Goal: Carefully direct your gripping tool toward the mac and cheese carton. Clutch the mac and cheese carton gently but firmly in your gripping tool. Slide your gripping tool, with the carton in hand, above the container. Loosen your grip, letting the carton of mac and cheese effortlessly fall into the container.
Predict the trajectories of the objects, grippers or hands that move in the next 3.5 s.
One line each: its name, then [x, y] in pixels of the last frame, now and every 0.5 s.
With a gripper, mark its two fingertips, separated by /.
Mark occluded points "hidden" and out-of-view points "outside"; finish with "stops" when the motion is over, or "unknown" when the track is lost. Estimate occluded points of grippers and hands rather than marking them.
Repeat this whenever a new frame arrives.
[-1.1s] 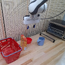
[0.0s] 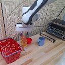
yellow-orange mac and cheese carton: [24, 42] [24, 42] [24, 42] [24, 39] [21, 33] [16, 28] [11, 30] [8, 35]
gripper: [28, 34]/[22, 35] [27, 39]/[22, 39] [26, 39]/[24, 40] [25, 35]/[23, 35] [23, 29]/[21, 29] [17, 23]/[15, 23] [10, 24]/[8, 24] [8, 35]/[6, 35]

